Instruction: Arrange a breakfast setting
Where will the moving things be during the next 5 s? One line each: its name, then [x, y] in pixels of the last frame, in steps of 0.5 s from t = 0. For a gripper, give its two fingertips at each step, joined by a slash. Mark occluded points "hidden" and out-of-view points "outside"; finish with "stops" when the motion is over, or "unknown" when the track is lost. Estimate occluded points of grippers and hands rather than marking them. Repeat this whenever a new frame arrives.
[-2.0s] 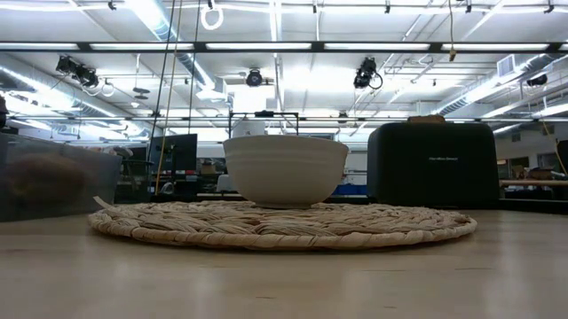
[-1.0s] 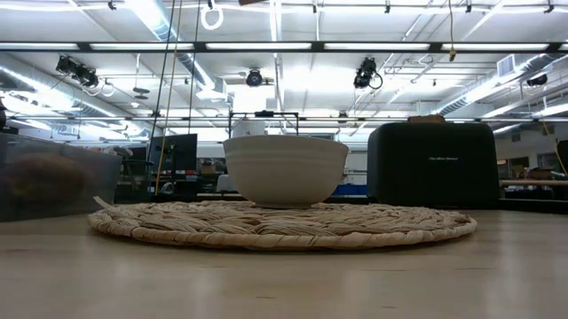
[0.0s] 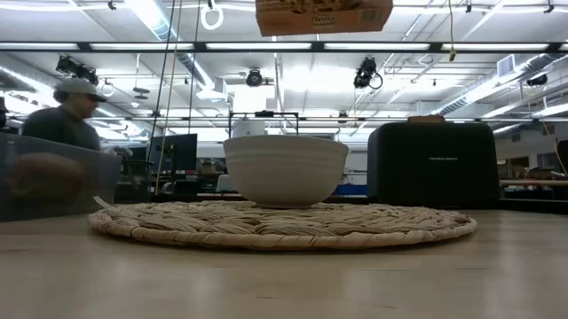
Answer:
orange cereal box: [323, 11] [366, 9] hidden hidden hidden hidden hidden hidden hidden hidden hidden

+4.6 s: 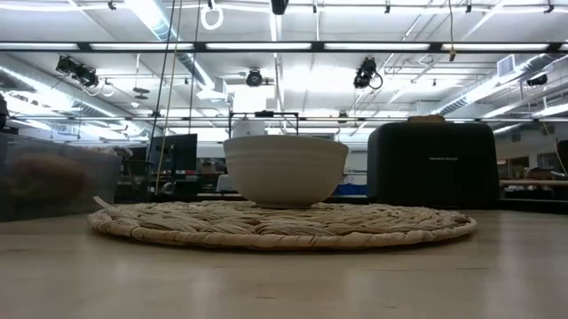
robot's left gripper: outside outside outside outside outside outside outside outside outside outside [21, 106]/[21, 106]

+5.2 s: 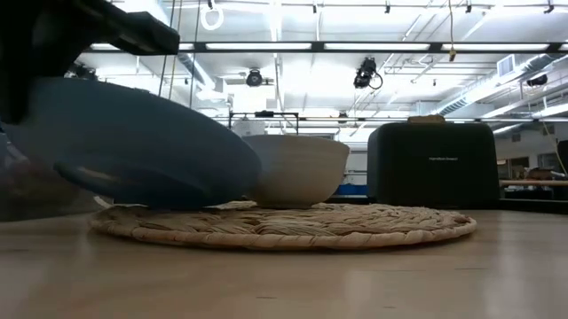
blue plate: [131, 144] [163, 147] [153, 162] [130, 181] [106, 200] [105, 200] [117, 193] [126, 191] [137, 188] [157, 188] [157, 188]
white ribbed bowl: [288, 170] [302, 166] [299, 169] [297, 170] [297, 170] [297, 170] [297, 170] [297, 170] [309, 163] [317, 166] [315, 170]
robot's left gripper: [27, 120]/[26, 120] [85, 127]/[83, 127] [54, 123]/[36, 119] [31, 96]/outside [156, 140]/[154, 130] [156, 196]/[156, 194] [162, 200]/[163, 200] [169, 200]/[171, 200] [176, 200]/[179, 199] [203, 197]/[209, 196] [205, 179]/[211, 178]
robot's right gripper: outside outside outside outside outside/[413, 16] [346, 79]/[365, 94] [334, 152]/[354, 158] [331, 168]/[344, 171] [346, 161]/[348, 162] [350, 161]/[352, 162] [355, 166]/[357, 166]

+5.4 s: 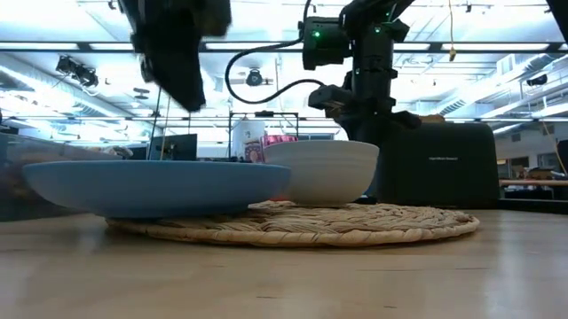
robot's left gripper: [197, 114]/[202, 105] [203, 32]/[208, 14] outside [179, 2]/outside [189, 11]/outside [221, 5]/outside outside stops
robot's right gripper: [361, 168]/[368, 169] [364, 85]/[383, 91] [376, 82]/[396, 88] [363, 34]/[380, 42] [403, 52]/[409, 56] [444, 98]/[443, 100] [435, 117]/[433, 118] [432, 114]/[426, 116] [430, 121]/[425, 123] [431, 119]/[427, 121] [432, 124]/[429, 125]

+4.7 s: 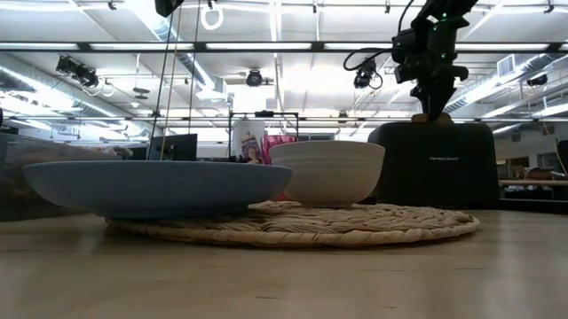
slice of toast: [431, 136] [432, 136] [432, 117] [425, 87] [399, 25] hidden hidden hidden hidden [151, 13] [157, 61]
robot's right gripper: [432, 123]/[428, 124] [432, 124]/[430, 125] [432, 118]/[431, 118] [433, 82]/[432, 82] outside outside outside outside outside outside [235, 72]/[233, 70]

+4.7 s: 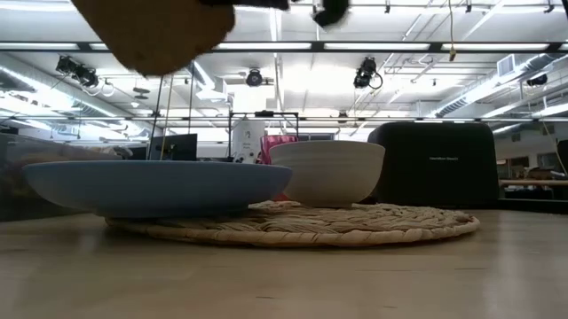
slice of toast: [155, 25] [159, 86] [164, 138] [177, 152] [188, 156] [193, 155] [184, 173] [182, 177] stops
robot's left gripper: outside outside outside outside outside outside outside [60, 68]/[89, 48] [38, 116]/[87, 112] [8, 111]/[75, 112] [7, 158]/[76, 162]
robot's right gripper: outside [238, 80]/[236, 77] [180, 126]/[178, 122] [203, 165]/[196, 155] [216, 144]/[195, 112] [222, 145]/[202, 122] [229, 89]/[215, 83] outside outside outside outside

